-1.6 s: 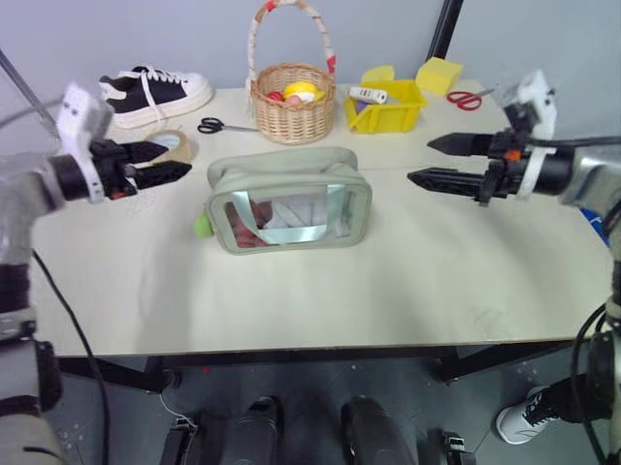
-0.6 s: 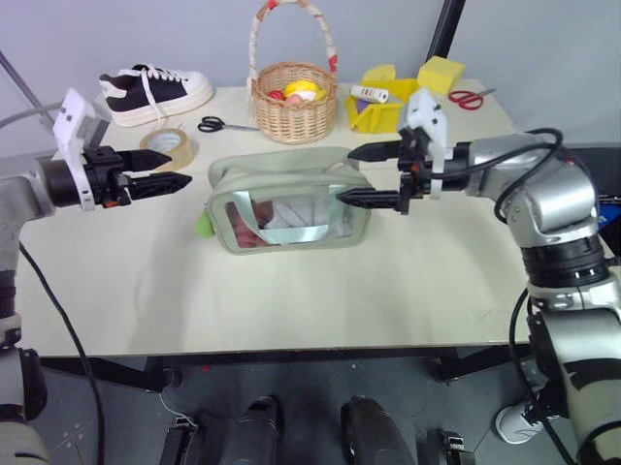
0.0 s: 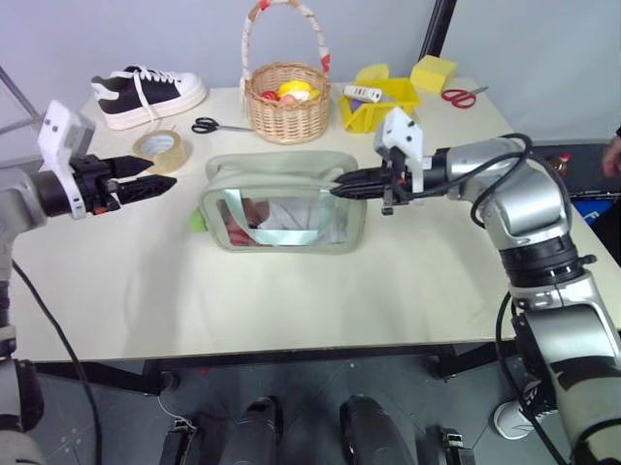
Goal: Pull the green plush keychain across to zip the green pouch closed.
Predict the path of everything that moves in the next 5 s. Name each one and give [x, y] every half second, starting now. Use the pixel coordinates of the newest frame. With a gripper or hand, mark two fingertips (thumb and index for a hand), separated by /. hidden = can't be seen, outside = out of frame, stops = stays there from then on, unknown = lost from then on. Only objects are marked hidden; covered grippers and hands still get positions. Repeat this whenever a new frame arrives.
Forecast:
green plush keychain: [200, 219] [201, 218] [202, 218] [200, 164] [243, 146] [243, 149] [238, 151] [237, 152] [238, 153] stops
left gripper: [178, 180]/[154, 163] [191, 200]/[176, 189] [205, 220]/[197, 215] [198, 171]/[194, 167] [240, 163]/[236, 157] [226, 165]/[219, 147] [203, 165]/[193, 134] [197, 165]/[185, 136] [209, 179]/[199, 160] [222, 194]/[214, 184] [226, 197]/[219, 189]
right gripper: [329, 191]/[334, 181] [329, 196]/[334, 186] [330, 201]/[335, 190] [331, 199]/[336, 188] [329, 197]/[334, 186] [328, 196]/[333, 186] [326, 195]/[331, 185] [324, 178]/[330, 163] [319, 149]/[329, 125] [315, 120]/[327, 88] [258, 154]/[281, 141]
human hand: [619, 168]/[609, 176] outside outside outside outside outside outside outside outside [619, 180]/[616, 188] outside

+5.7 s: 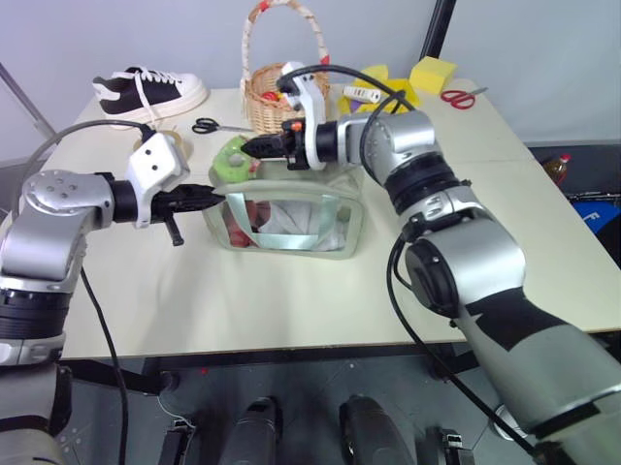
green pouch with clear window: [284, 206] [293, 204] [303, 200] [304, 192] [308, 192] [312, 192] [309, 190] [307, 189] stops
green plush keychain: [236, 160] [258, 138] [280, 111] [281, 105] [307, 110] [327, 113] [311, 109] [298, 110] [289, 108] [311, 117] [315, 115]
left gripper: [226, 198]/[219, 190] [233, 195]/[226, 187] [241, 191]/[235, 184] [244, 190]/[237, 182] [249, 184]/[243, 177] [254, 180]/[247, 173] [238, 190]/[220, 172] [235, 184]/[210, 159] [252, 176]/[238, 163] [253, 178]/[244, 170] [254, 186]/[241, 170]
right gripper: [241, 148]/[248, 143] [267, 130]/[274, 125] [294, 106]/[301, 101] [296, 101]/[303, 97] [320, 110]/[327, 106] [340, 116]/[346, 112] [324, 110]/[331, 106] [311, 109]/[318, 105] [303, 107]/[311, 103] [324, 118]/[330, 114] [328, 116]/[334, 112]

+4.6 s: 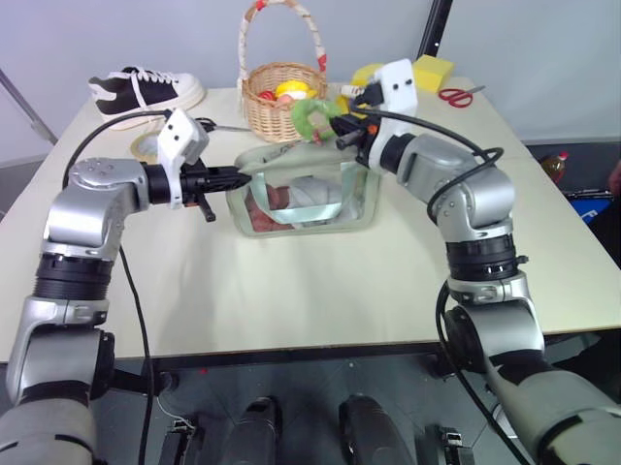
green pouch with clear window: [304, 187] [307, 185] [309, 183] [310, 183] [310, 183] [310, 183] [310, 181] [302, 172] [298, 169] [300, 178] [302, 187]
green plush keychain: [316, 119] [315, 114] [314, 109] [304, 110] [296, 112] [305, 109] [319, 101] [363, 91] [390, 96] [391, 151] [392, 206]
left gripper: [252, 178]/[244, 171] [254, 188]/[240, 170] [256, 198]/[236, 169] [250, 175]/[227, 146] [258, 164]/[238, 144] [263, 158]/[252, 146] [265, 155]/[259, 148] [254, 156]/[247, 149] [247, 158]/[241, 151] [251, 161]/[245, 154] [254, 165]/[250, 157]
right gripper: [329, 121]/[336, 117] [327, 115]/[334, 111] [326, 108]/[333, 104] [316, 108]/[324, 104] [310, 109]/[317, 105] [318, 106]/[325, 103] [333, 99]/[340, 96] [376, 92]/[383, 89] [401, 100]/[407, 97] [395, 157]/[402, 153] [390, 215]/[397, 210]
human hand: [619, 184]/[613, 193] [617, 185]/[610, 193] [615, 186]/[608, 194] [604, 185]/[595, 193] [600, 181]/[591, 189] [601, 179]/[592, 186] [602, 177]/[595, 185] [601, 175]/[594, 183] [602, 176]/[594, 184] outside outside

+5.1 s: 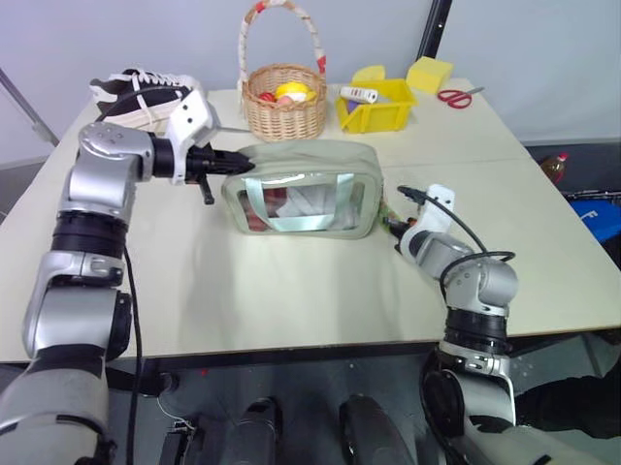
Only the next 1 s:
green plush keychain: [392, 217] [390, 219] [398, 204]
right gripper: [389, 227]/[396, 221] [384, 213]/[391, 207] [389, 188]/[420, 166]

